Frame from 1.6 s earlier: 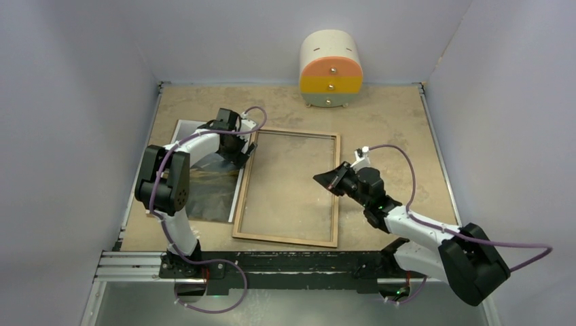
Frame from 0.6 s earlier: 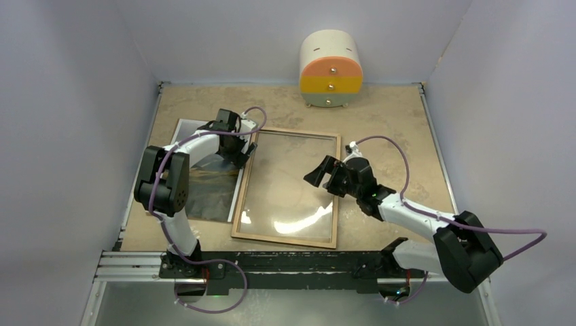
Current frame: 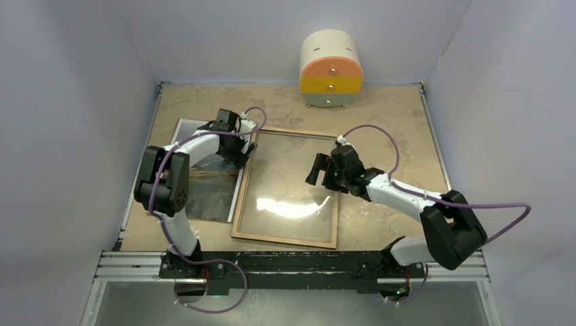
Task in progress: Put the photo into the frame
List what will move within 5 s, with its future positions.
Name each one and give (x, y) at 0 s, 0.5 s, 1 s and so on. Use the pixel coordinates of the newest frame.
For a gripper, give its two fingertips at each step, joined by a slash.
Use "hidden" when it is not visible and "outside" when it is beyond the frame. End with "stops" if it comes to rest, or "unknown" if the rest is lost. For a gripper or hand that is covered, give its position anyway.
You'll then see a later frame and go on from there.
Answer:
wooden picture frame: (292, 186) (292, 186) (292, 186) (293, 187) (301, 188) (309, 189) stops
clear pane: (292, 186) (292, 186) (292, 186) (293, 187) (301, 188) (309, 189) stops
robot's left gripper: (226, 154)/(245, 166) (226, 154)/(245, 166) (227, 154)/(245, 166) (227, 154)/(245, 166) (240, 153)/(257, 166) (228, 151)/(246, 165) (188, 135)/(210, 148) (119, 131)/(142, 138) (130, 143)/(151, 149) (139, 141)/(159, 148) (146, 145)/(164, 150)
robot's right gripper: (307, 180)/(329, 185) (307, 182)/(331, 185) (310, 181)/(335, 183) (312, 174)/(336, 178) (323, 167)/(345, 174) (290, 161)/(312, 165) (232, 162)/(254, 162) (232, 168)/(252, 169) (229, 166)/(248, 170) (225, 164)/(244, 170) (223, 163)/(239, 172)

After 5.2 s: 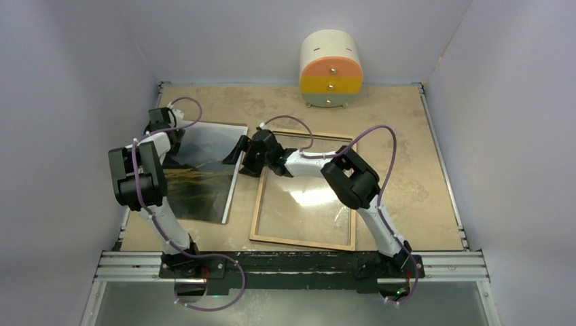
landscape photo: (197, 172) (197, 172) (197, 172) (197, 172) (197, 172) (197, 172) (194, 170) (188, 166) stops
robot's left gripper: (150, 145)/(168, 151) (154, 146)/(172, 153) (159, 145)/(174, 152) stops
robot's right gripper: (226, 162)/(241, 171) (231, 155)/(246, 162) (231, 151)/(242, 155) (230, 154)/(243, 156) (230, 155)/(243, 156) (227, 156)/(240, 156) (223, 157)/(234, 159) (218, 150)/(226, 157) (216, 144)/(222, 152) (213, 144)/(216, 152) (213, 145)/(215, 153)

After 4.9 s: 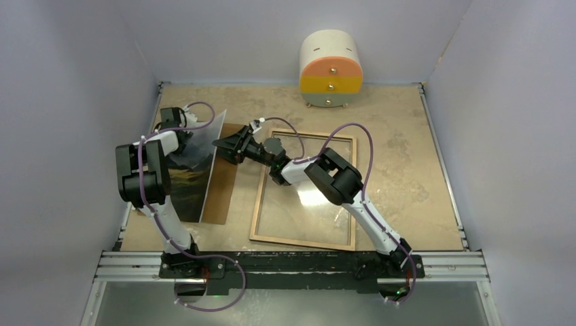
landscape photo: (187, 167) (190, 168) (190, 168) (235, 157) (280, 145) (318, 163) (352, 189) (323, 194) (315, 192) stops
robot's left gripper: (162, 145)/(174, 152) (161, 145)/(174, 152) (157, 147)/(179, 158) (135, 127)/(164, 137) (134, 129)/(164, 137) (139, 134)/(168, 141) (143, 141)/(171, 148) stops
robot's right gripper: (213, 143)/(214, 152) (217, 153)/(220, 156) (221, 155)/(221, 155) (237, 126)/(237, 126) (296, 119)/(296, 119) (385, 103)/(385, 103) (321, 159)/(321, 159) (295, 163)/(295, 163) (290, 160)/(290, 160) (290, 154)/(290, 154) (292, 156)/(292, 156)

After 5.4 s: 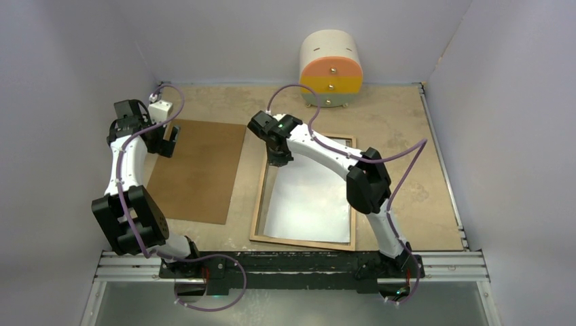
brown backing board: (196, 170) (196, 170) (196, 170) (196, 170) (196, 170) (196, 170) (202, 172) (203, 172) (202, 173) (199, 170) (213, 170)
robot's left gripper: (143, 142)/(171, 151) (143, 142)/(171, 151) (143, 144)/(170, 153) (145, 147)/(171, 156) (135, 154)/(154, 159) (134, 156)/(151, 160) (147, 156)/(164, 161) (155, 156)/(169, 161) (156, 157)/(169, 162) (156, 156)/(167, 162) (179, 163)/(189, 168)
robot's right gripper: (282, 163)/(282, 163) (288, 164)/(288, 164) (275, 164)/(286, 164) (266, 168)/(286, 168) (234, 157)/(255, 159) (232, 168)/(252, 170) (228, 166)/(248, 171) (228, 164)/(246, 172) (228, 164)/(241, 174) (219, 152)/(228, 162) (215, 154)/(222, 163)

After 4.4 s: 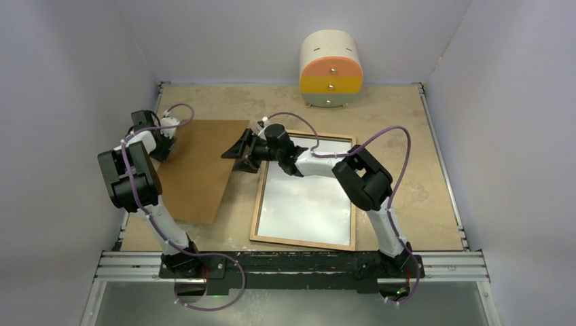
brown backing board: (197, 170) (211, 170) (225, 169) (240, 169) (234, 154) (222, 137) (215, 132) (215, 135) (216, 131) (225, 132) (229, 136)
robot's left gripper: (155, 156)/(167, 162) (177, 162)/(188, 167) (191, 163)/(202, 168) (198, 162)/(215, 171) (198, 129)/(214, 149) (205, 144)/(210, 176) (200, 145)/(206, 174) (195, 139)/(200, 157) (195, 140)/(196, 142) (195, 133)/(196, 135) (198, 138)/(199, 140)
robot's right gripper: (221, 156)/(231, 167) (211, 151)/(218, 160) (237, 155)/(245, 160) (264, 156)/(267, 158) (262, 144)/(262, 144) (247, 130)/(247, 130) (241, 124)/(241, 124) (235, 131)/(235, 131) (234, 127)/(241, 141) (266, 123)/(278, 117) (253, 154)/(257, 128)

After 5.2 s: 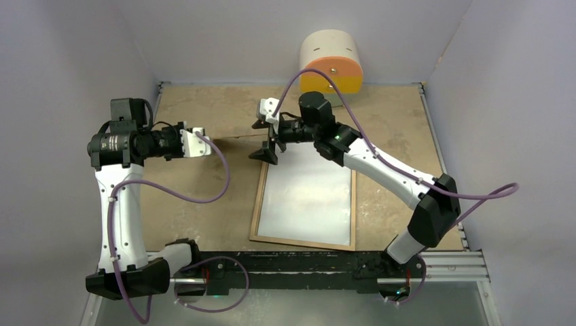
brown backing board: (229, 137) (227, 139) (216, 127) (229, 122) (238, 128) (252, 145) (287, 162) (309, 180) stops
robot's left gripper: (199, 138)/(199, 140) (199, 138)/(199, 140) (187, 94)/(200, 120) (168, 71)/(197, 98) (168, 83)/(196, 106) (146, 96)/(176, 112) (169, 120)/(193, 136) (194, 131)/(213, 147) (201, 137)/(218, 155) stops
robot's right gripper: (250, 154)/(252, 127) (243, 141)/(244, 135) (242, 130)/(242, 130) (246, 121)/(246, 121) (261, 117)/(261, 117) (279, 127)/(279, 127) (328, 141)/(328, 141) (340, 161)/(340, 161) (340, 163)/(340, 163) (339, 162)/(339, 162) (340, 157)/(340, 157)

